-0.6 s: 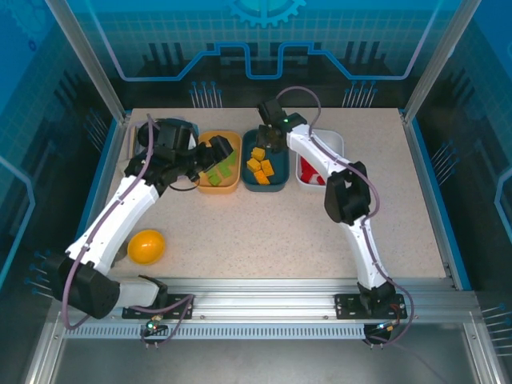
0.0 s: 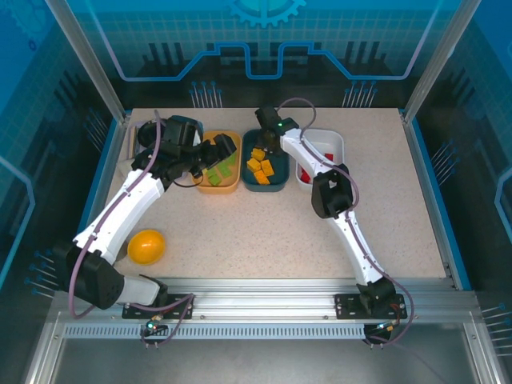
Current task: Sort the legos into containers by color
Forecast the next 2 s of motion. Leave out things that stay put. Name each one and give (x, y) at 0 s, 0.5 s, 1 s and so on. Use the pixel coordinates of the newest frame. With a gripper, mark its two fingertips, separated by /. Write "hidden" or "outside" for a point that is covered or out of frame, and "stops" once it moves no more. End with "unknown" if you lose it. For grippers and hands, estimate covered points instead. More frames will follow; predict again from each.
robot's left gripper: (212, 163)/(232, 148) (208, 164)/(230, 150) (196, 182)/(220, 168) (152, 205)/(182, 198) (155, 197)/(183, 192)
robot's right gripper: (260, 146)/(273, 151) (260, 139)/(281, 145) (295, 179)/(325, 178) (344, 204)/(375, 204) (337, 187)/(364, 186)

